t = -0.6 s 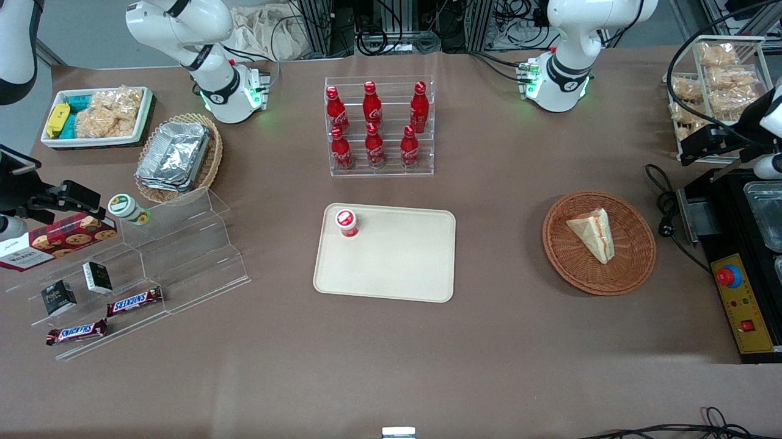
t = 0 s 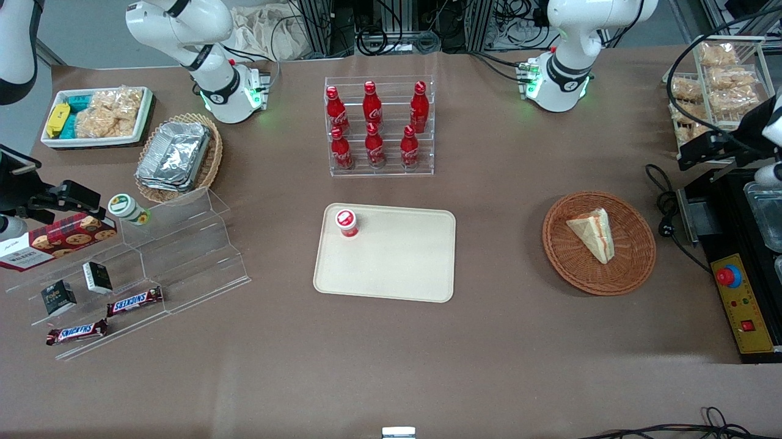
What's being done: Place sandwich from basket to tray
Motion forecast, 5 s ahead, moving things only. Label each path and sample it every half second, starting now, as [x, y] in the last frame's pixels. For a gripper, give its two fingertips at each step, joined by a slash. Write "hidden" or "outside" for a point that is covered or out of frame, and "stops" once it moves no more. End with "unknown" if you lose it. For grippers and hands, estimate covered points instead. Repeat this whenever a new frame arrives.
triangular wrapped sandwich: [594, 233] [594, 233] [594, 233] [594, 233] [594, 233] [583, 215] [570, 194] [560, 177] hidden hidden hidden
gripper: [681, 173]/[732, 169] [651, 209]/[690, 196] [621, 236]/[650, 218] [597, 245]/[622, 227] [589, 248]/[609, 234] [606, 246]/[612, 241] [626, 216]/[636, 212] [536, 187]/[546, 185] [467, 205]/[476, 204] [443, 235]/[452, 234] [434, 253]/[443, 253]

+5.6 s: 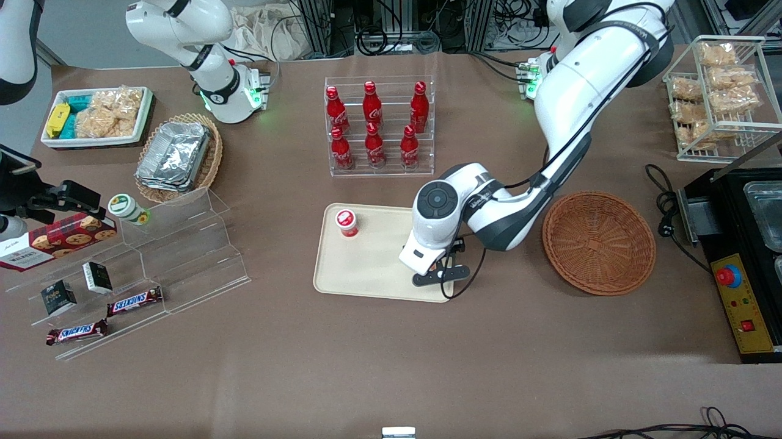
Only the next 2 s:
gripper: [419, 266]/[450, 260] [465, 264]/[502, 248] [524, 245]/[565, 229] [623, 212]/[670, 200] [671, 171]/[718, 161]

